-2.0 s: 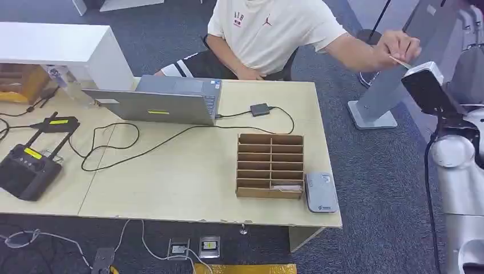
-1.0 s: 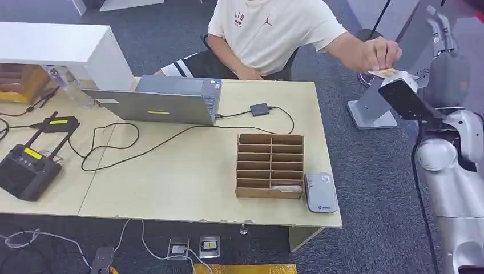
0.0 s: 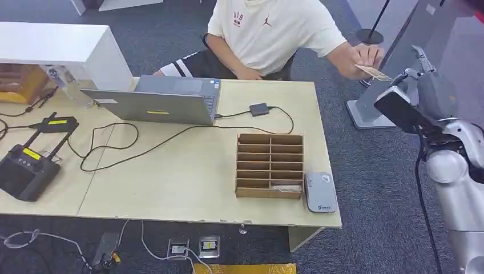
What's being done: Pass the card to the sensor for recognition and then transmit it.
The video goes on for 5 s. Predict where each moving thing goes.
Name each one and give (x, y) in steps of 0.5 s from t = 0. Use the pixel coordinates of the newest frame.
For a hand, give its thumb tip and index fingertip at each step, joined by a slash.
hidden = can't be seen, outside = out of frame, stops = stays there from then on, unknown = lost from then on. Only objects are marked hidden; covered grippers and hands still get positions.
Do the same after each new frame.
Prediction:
gold patterned card: (374, 73) (375, 81) (373, 96) (387, 90) (395, 97) (376, 130) (350, 154) (333, 168) (330, 173) (327, 181) (327, 183)
right robot hand: (389, 92)/(390, 84) (387, 97)/(402, 58) (387, 99)/(401, 61) (391, 93)/(391, 86) (389, 99)/(389, 93) (372, 131)/(373, 125) (347, 154)/(348, 149) (330, 169)/(331, 163) (328, 173)/(329, 167) (327, 181)/(327, 176) (327, 183)/(327, 178)
human hand on the right: (362, 73)/(369, 65) (364, 78)/(372, 72) (360, 95)/(370, 92) (351, 94)/(360, 91) (287, 93)/(292, 97) (270, 97)/(276, 103) (267, 102)/(273, 107) (268, 103)/(272, 109) (268, 99)/(272, 107) stops
human hand on the left: (265, 75)/(262, 82) (265, 75)/(262, 82) (265, 75)/(262, 82) (265, 75)/(262, 82) (265, 75)/(262, 82) (264, 74)/(261, 82) (251, 77)/(248, 83) (242, 79)/(237, 85) stops

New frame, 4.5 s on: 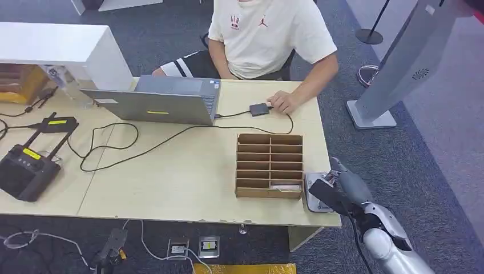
gold patterned card: (327, 181) (327, 183) (349, 133) (371, 83) (365, 73) (296, 81) (252, 88) (252, 92) stops
right robot hand: (327, 181)/(327, 176) (327, 183)/(327, 178) (347, 135)/(347, 129) (367, 86)/(367, 79) (362, 76)/(361, 70) (344, 83)/(356, 51) (330, 107)/(350, 57) (321, 138)/(341, 90) (316, 163)/(333, 118) (314, 180)/(326, 139) (307, 185)/(318, 154)
human hand on the right: (268, 100)/(271, 107) (268, 97)/(271, 105) (305, 98)/(298, 107) (341, 98)/(324, 109) (351, 86)/(342, 98) (297, 82)/(295, 89) (258, 83)/(259, 88) (254, 84)/(256, 89) stops

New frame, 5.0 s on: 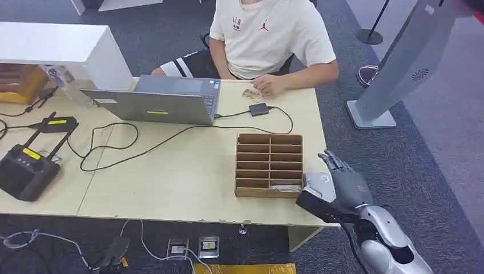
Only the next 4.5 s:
pink and white card: (287, 188) (287, 188) (287, 188) (287, 188) (287, 188) (288, 188) (288, 188) (297, 166) (323, 110) (336, 78)
right robot hand: (307, 185)/(318, 154) (305, 185)/(309, 158) (297, 191)/(295, 158) (293, 192)/(289, 159) (291, 194)/(287, 161) (289, 192)/(285, 170) (288, 190)/(284, 179) (297, 167)/(293, 162) (326, 112)/(322, 106) (338, 82)/(336, 74)
human hand on the right: (252, 82)/(255, 88) (252, 82)/(255, 88) (252, 82)/(255, 88) (252, 82)/(255, 88) (252, 82)/(255, 88) (252, 82)/(255, 88) (252, 82)/(255, 88) (264, 78)/(266, 86) (307, 84)/(299, 98) (330, 81)/(320, 91)

